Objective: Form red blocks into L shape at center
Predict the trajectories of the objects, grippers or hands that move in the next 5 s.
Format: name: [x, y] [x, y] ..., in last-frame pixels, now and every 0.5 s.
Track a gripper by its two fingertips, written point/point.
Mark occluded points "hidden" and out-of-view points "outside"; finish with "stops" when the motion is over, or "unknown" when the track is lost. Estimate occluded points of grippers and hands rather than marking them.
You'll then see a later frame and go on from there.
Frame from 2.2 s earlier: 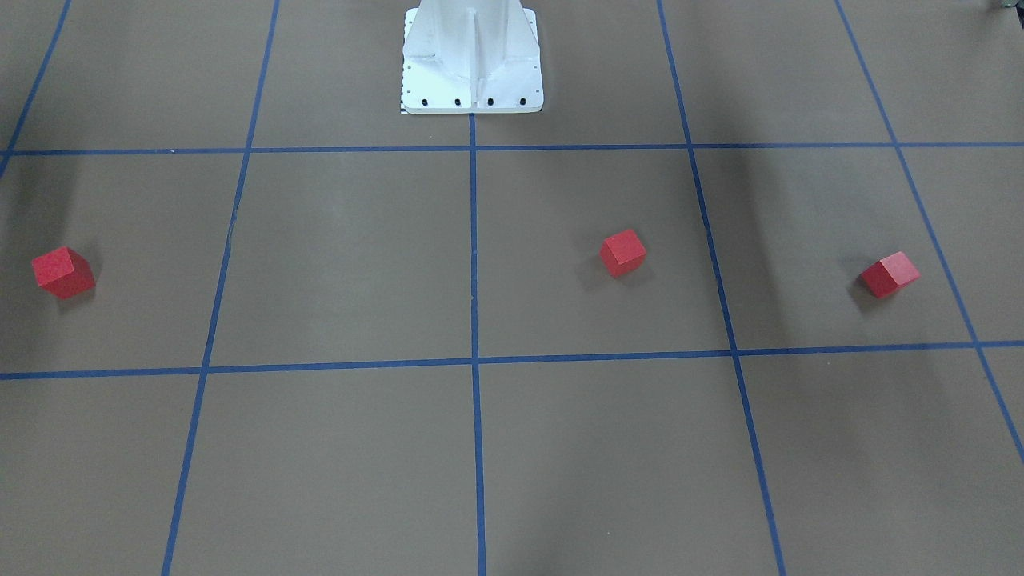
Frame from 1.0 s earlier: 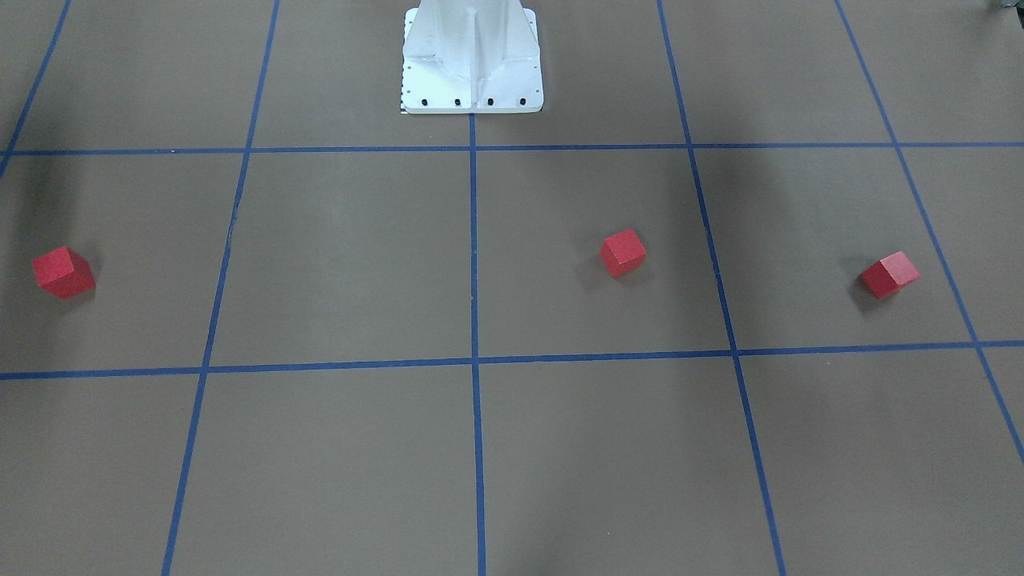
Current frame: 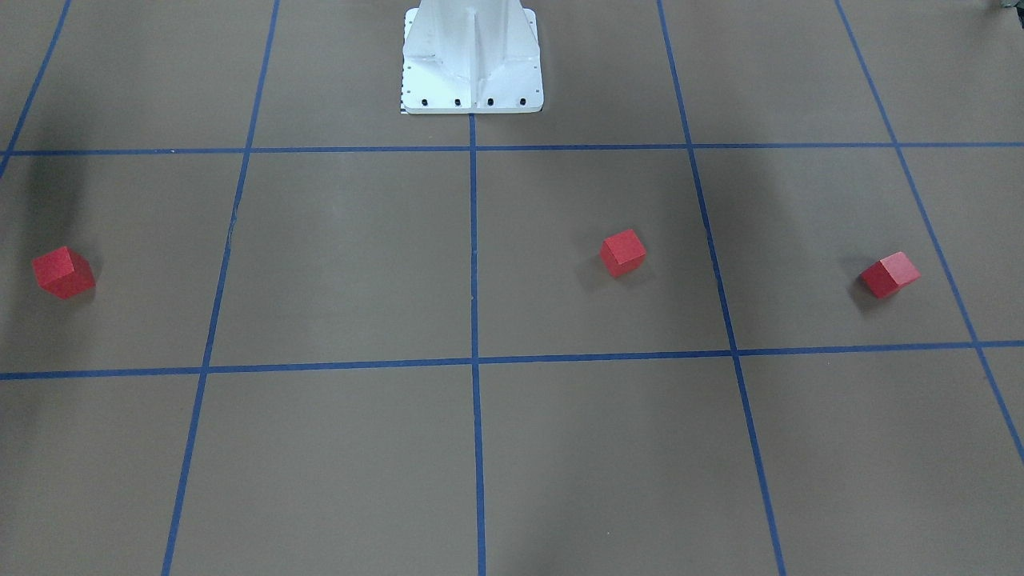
red block: [64, 272] [64, 272] [64, 272] [64, 272] [64, 272] [64, 272] [64, 272] [91, 273] [192, 278] [294, 282] [411, 241]
robot's right gripper: outside [23, 258]/outside [58, 243]/outside [76, 245]/[15, 266] [84, 253]/[22, 274] [86, 258]/[25, 280] [84, 263]/[26, 284] [86, 270]/[51, 283] [153, 286]/[118, 298] [318, 278]/[283, 285] [434, 239]/[401, 241]

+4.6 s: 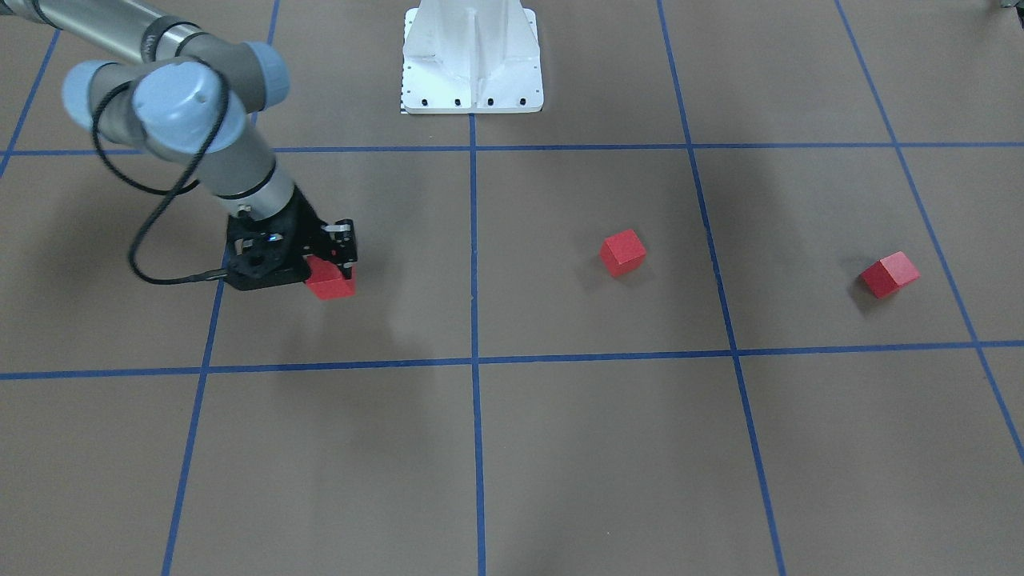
red block: [330, 275] [425, 236] [451, 231] [472, 227] stops
robot's left gripper: outside outside outside outside outside outside outside outside outside/[984, 253] [885, 274]/[823, 245] [771, 252]/[713, 230]
robot's right gripper: [355, 271]/[320, 277] [449, 231]/[416, 233] [487, 229]/[455, 229] [488, 228]/[457, 227] [488, 228]/[457, 227] [488, 228]/[457, 227] [490, 227]/[455, 227] [501, 223]/[450, 223] [468, 240]/[407, 243] [317, 283]/[245, 290] [172, 305]/[91, 323]

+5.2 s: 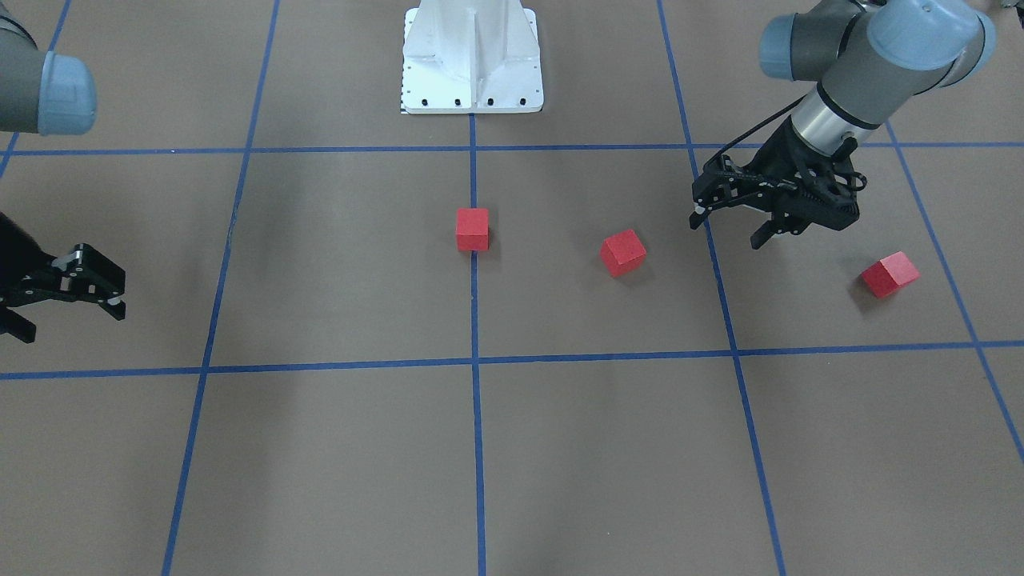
red block: [622, 253] [622, 253] [622, 253] [622, 253] [622, 253] [622, 253] [622, 253] [622, 253] [622, 253] [622, 253] [580, 262]
robot's left gripper: [751, 246]/[694, 226] [733, 239]/[676, 225] [709, 237]/[652, 231] [668, 226]/[613, 226] [643, 219]/[592, 226] [635, 233]/[585, 241] [637, 239]/[589, 246] [643, 244]/[596, 251] [645, 249]/[603, 256] [644, 251]/[609, 257] [631, 251]/[600, 255]
robot's right gripper: [121, 311]/[37, 332] [22, 309]/outside outside stops

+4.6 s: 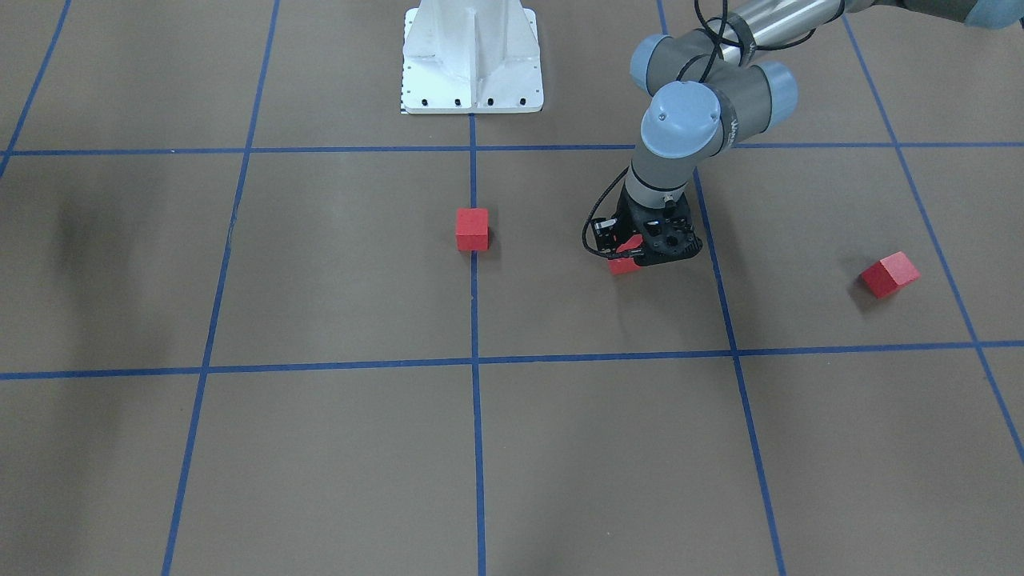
red block: [622, 253] [565, 265] [508, 277] [466, 271] [457, 267] [464, 266] [471, 264] [472, 262] stops
robot's left gripper: [643, 250]/[608, 256] [623, 252]/[591, 256] [536, 274]/[502, 276] [474, 272]/[440, 270] [471, 267]/[437, 264] [482, 269]/[449, 268] [486, 266]/[454, 265] [488, 263]/[455, 263] stops

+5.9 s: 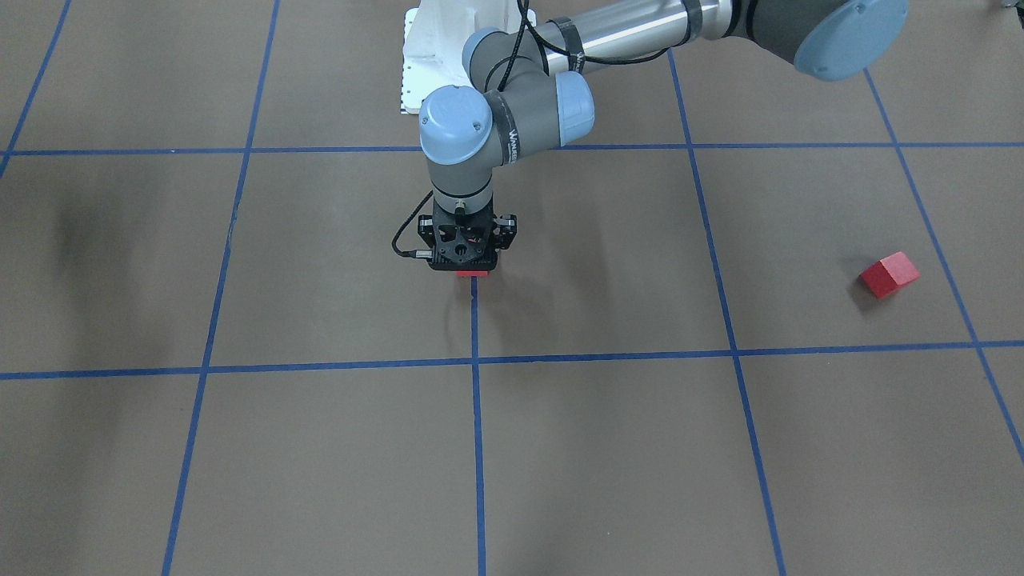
robot's left gripper: [486, 257]/[454, 256] [487, 257]/[455, 257] [490, 258]/[457, 257] [503, 254]/[449, 253] [508, 220]/[449, 215] [656, 217]/[596, 202] [865, 234]/[802, 212] [966, 245]/[908, 208] [964, 273]/[916, 232] [957, 284]/[908, 247] [925, 287]/[879, 251]

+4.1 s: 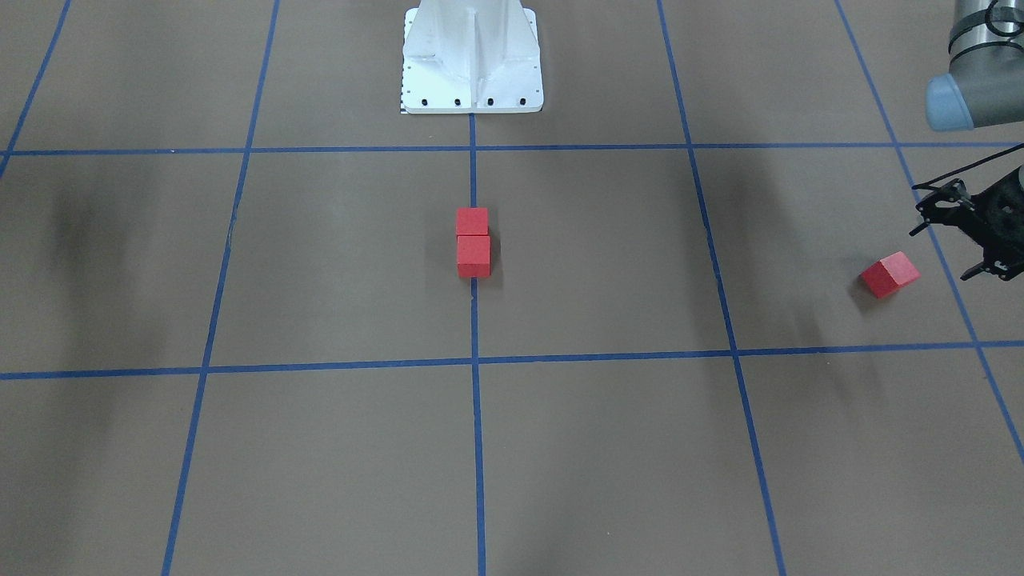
red block: [888, 274] [888, 274] [888, 274] [888, 274] [888, 274] [862, 272] [829, 271] [796, 269] [698, 262] [601, 254] [543, 253]
robot's left gripper: [962, 275]/[915, 235] [954, 285]/[906, 249] [924, 287]/[878, 251] [920, 292]/[876, 255] [919, 291]/[880, 254] [908, 282]/[882, 257] [883, 279]/[860, 255] [818, 281]/[795, 252] [742, 291]/[722, 259] [623, 273]/[613, 243] [558, 267]/[552, 239]

